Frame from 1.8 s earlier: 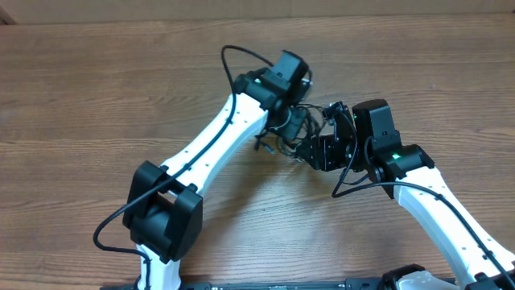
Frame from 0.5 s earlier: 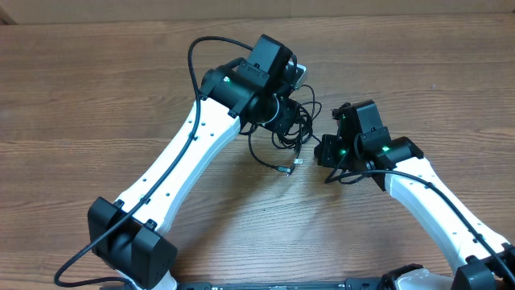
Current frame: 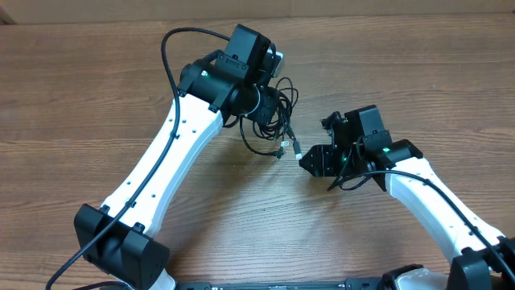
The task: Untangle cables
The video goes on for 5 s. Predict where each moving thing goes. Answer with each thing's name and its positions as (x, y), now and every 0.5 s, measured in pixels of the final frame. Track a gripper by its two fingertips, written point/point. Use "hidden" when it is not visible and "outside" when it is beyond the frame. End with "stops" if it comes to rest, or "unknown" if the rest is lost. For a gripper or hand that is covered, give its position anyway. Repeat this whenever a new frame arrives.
tangled black cables: (271, 118) (274, 127) (277, 136) (279, 145) (273, 144) (272, 142) (272, 138) (270, 135) (259, 125) stops
robot's left gripper: (264, 107)/(265, 107) (270, 116)/(270, 116) (290, 123)/(290, 124) (283, 120)/(283, 120) (274, 115)/(274, 116) (269, 118)/(269, 118) (267, 114)/(267, 114) (254, 121)/(254, 121) (242, 104)/(243, 104) (244, 102)/(245, 102) (258, 109)/(259, 109)
robot's right gripper: (302, 161)/(316, 161) (297, 141)/(311, 138) (300, 129)/(301, 128) (289, 143)/(289, 143) (282, 141)/(282, 141) (278, 141)/(278, 141) (278, 137)/(278, 137) (278, 133)/(278, 133) (286, 153)/(282, 133) (290, 135)/(302, 133) (286, 129)/(302, 125)

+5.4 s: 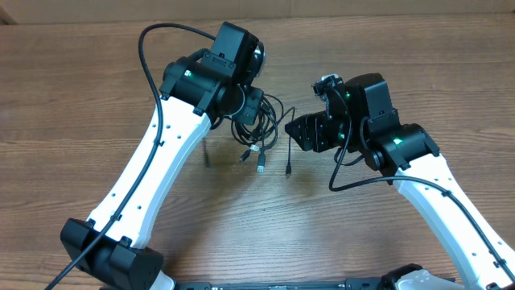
tangled black cables: (254, 127) (259, 128) (266, 128) (270, 128) (278, 129) (275, 129) (272, 135) (278, 149) (286, 150) (286, 145) (286, 137)
robot's left gripper: (242, 106)/(243, 106) (246, 105)/(246, 105) (256, 106)/(256, 106) (260, 107)/(260, 107) (259, 110)/(259, 110) (254, 111)/(254, 111) (251, 107)/(251, 107) (265, 122)/(265, 123) (278, 125)/(278, 125) (257, 111)/(273, 123) (251, 117)/(267, 128)
robot's right gripper: (289, 128)/(312, 121) (282, 129)/(299, 121) (287, 124)/(289, 123) (310, 143)/(310, 143) (324, 146)/(354, 151) (340, 142)/(372, 153) (346, 135)/(378, 147) (306, 120)/(323, 116) (291, 133)/(300, 127) (298, 130)/(298, 130) (300, 113)/(300, 113)

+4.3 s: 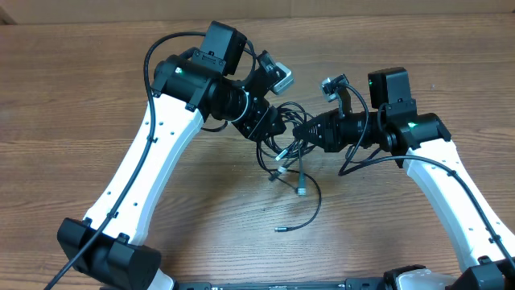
tangled black cables: (286, 148) (286, 140) (286, 133) (285, 129) (285, 144) (278, 152) (268, 158) (265, 160) (266, 155) (268, 146) (267, 143)
robot's left gripper: (269, 117)/(282, 129) (252, 113)/(266, 123) (251, 117)/(268, 128) (257, 121)/(257, 121) (248, 125)/(248, 125) (255, 97)/(255, 98) (246, 68)/(273, 82) (249, 112)/(273, 127) (254, 112)/(270, 126) (245, 100)/(264, 114) (259, 110)/(273, 124)
robot's right gripper: (297, 131)/(297, 131) (300, 125)/(300, 125) (298, 108)/(298, 108) (295, 114)/(295, 114) (304, 136)/(304, 136) (290, 158)/(290, 158) (287, 161)/(287, 161) (284, 151)/(284, 151) (283, 138)/(283, 138) (285, 128)/(285, 128) (279, 126)/(279, 126)

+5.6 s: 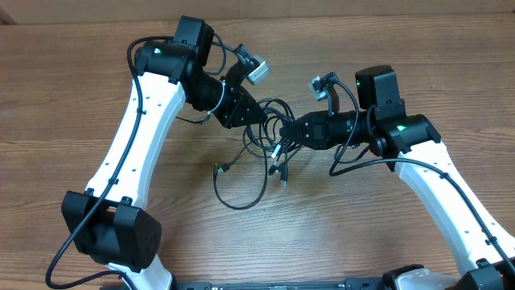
tangled black cables: (266, 141) (257, 139) (252, 139) (251, 137) (253, 136) (257, 135) (261, 134) (256, 133) stops
robot's left gripper: (265, 118)/(265, 118) (252, 116)/(253, 116) (248, 119)/(248, 119) (247, 115)/(247, 115) (250, 115)/(250, 115) (256, 108)/(256, 109) (260, 98)/(260, 98) (253, 98)/(253, 98) (243, 100)/(244, 101) (248, 101)/(249, 102) (253, 102)/(254, 102)
robot's right gripper: (283, 133)/(285, 132) (304, 140)/(305, 140) (287, 125)/(300, 125) (286, 134)/(297, 135) (289, 132)/(299, 133) (286, 135)/(295, 139) (295, 141)/(303, 146) (316, 158)/(327, 164) (307, 143)/(329, 148) (286, 134)/(300, 123) (281, 131)/(286, 123)

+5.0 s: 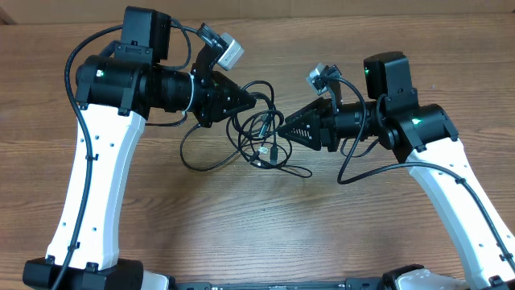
tangled black cables: (254, 135) (255, 141) (257, 147) (262, 151) (267, 155) (268, 165) (268, 177) (268, 182) stops
robot's left gripper: (253, 102)/(254, 102) (262, 106)/(263, 107) (265, 107)/(269, 112) (277, 117)/(280, 121) (266, 122)/(270, 126) (259, 129)/(264, 133) (238, 124)/(248, 130) (210, 127)/(228, 131) (214, 149)/(231, 152) (232, 171)/(254, 181) (234, 168)/(256, 181)
robot's right gripper: (281, 131)/(286, 123) (282, 128)/(284, 123) (281, 128)/(281, 128) (282, 126)/(282, 126) (282, 124)/(282, 124) (281, 121)/(281, 121) (295, 139)/(299, 137) (330, 147)/(345, 149) (335, 147)/(353, 150) stops

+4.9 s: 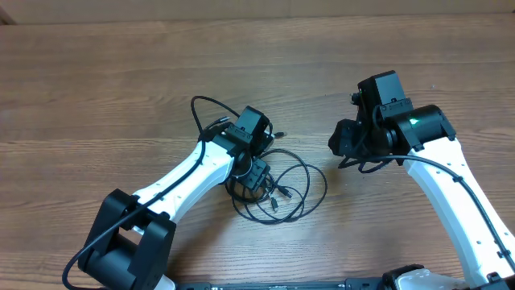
tangled black cables: (268, 182) (268, 182) (267, 181) (267, 179) (267, 178) (270, 180) (270, 169) (270, 154) (272, 142) (274, 136) (276, 132)
robot's left gripper: (235, 167)/(257, 180) (234, 174)/(256, 189) (238, 179)/(243, 183) (233, 162)/(253, 172) (230, 165)/(252, 177) (233, 175)/(248, 183) (237, 178)/(237, 178) (247, 142)/(247, 142) (261, 120)/(261, 121) (265, 107)/(265, 107) (268, 105)/(269, 105)
robot's right gripper: (333, 145)/(351, 148) (333, 144)/(351, 147) (333, 144)/(351, 147) (333, 144)/(351, 147) (332, 143)/(351, 146) (332, 143)/(351, 146) (332, 143)/(351, 146) (305, 144)/(323, 142) (299, 145)/(316, 142) (298, 137)/(314, 137) (288, 128)/(301, 132)

